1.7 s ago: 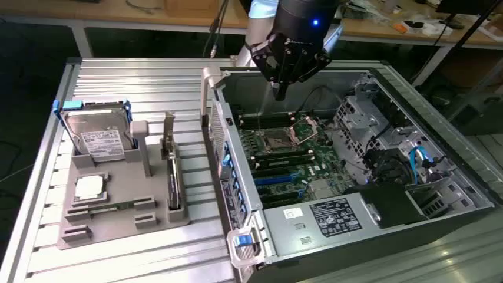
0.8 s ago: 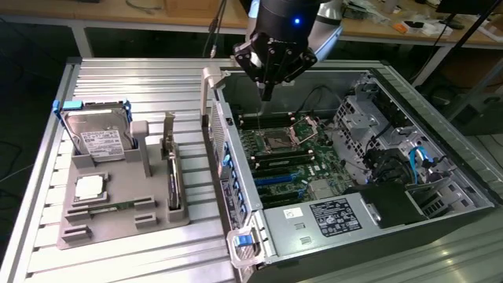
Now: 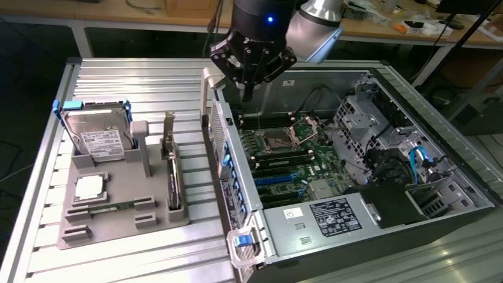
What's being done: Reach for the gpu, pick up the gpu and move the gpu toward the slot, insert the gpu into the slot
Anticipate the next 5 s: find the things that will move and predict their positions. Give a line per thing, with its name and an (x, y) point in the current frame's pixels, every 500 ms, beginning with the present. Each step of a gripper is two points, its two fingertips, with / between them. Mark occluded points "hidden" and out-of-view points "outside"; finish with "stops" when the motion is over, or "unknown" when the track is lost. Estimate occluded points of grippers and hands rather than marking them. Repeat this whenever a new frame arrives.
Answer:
gripper: (247, 97)/(246, 97) (238, 98)/(238, 98) (232, 98)/(231, 98) (223, 99)/(223, 99) (217, 99)/(216, 99) (207, 99)/(207, 99) (198, 100)/(198, 100) (189, 100)/(189, 100) (180, 100)/(180, 100) (172, 101)/(171, 101) (164, 101)/(163, 101)

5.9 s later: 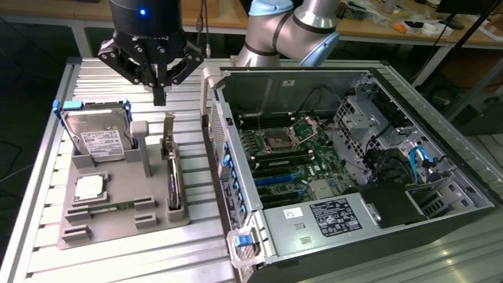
gripper: (161, 101)/(161, 101) (161, 101)/(160, 101) (161, 102)/(160, 102) (163, 102)/(157, 102) (164, 102)/(156, 103) (168, 103)/(152, 104) (169, 104)/(149, 106) (169, 110)/(149, 111) (169, 115)/(149, 117) (171, 121)/(151, 123) (175, 127)/(156, 129)

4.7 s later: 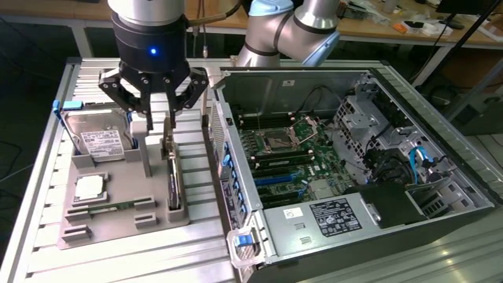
gripper: (172, 124)/(153, 126) (177, 129)/(158, 130) (179, 135)/(159, 137) (179, 142)/(160, 144) (181, 148)/(163, 150) (186, 151)/(168, 153) (188, 154)/(170, 156) (187, 157)/(170, 159) (185, 159)/(168, 161) (184, 162)/(166, 164) (183, 164)/(166, 166)

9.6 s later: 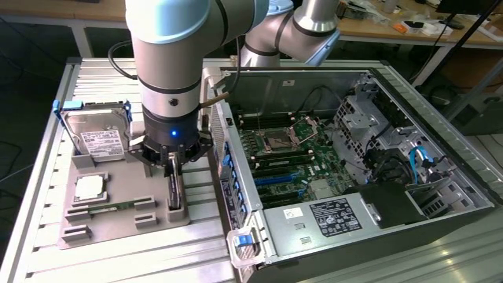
graphics card: (172, 164) (172, 163) (172, 163) (172, 162) (172, 161) (172, 160) (172, 159) (172, 158) (172, 156) (172, 155) (172, 150)
gripper: (179, 171)/(170, 172) (179, 171)/(170, 172) (179, 169)/(170, 171) (179, 168)/(169, 169) (179, 165)/(169, 167) (179, 164)/(169, 165) (179, 162)/(169, 163) (179, 160)/(169, 161) (179, 159)/(169, 160) stops

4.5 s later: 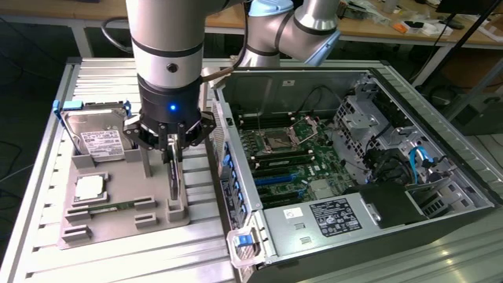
graphics card: (172, 155) (172, 150) (172, 145) (172, 140) (172, 135) (173, 129) (173, 123) (173, 119) (173, 115) (174, 112) (175, 108)
gripper: (179, 157)/(169, 158) (179, 155)/(168, 156) (179, 151)/(168, 152) (179, 144)/(168, 145) (179, 134)/(167, 135) (179, 127)/(167, 127) (179, 118)/(167, 119) (179, 114)/(167, 115) (180, 111)/(167, 112) (180, 108)/(167, 108) (181, 104)/(168, 105)

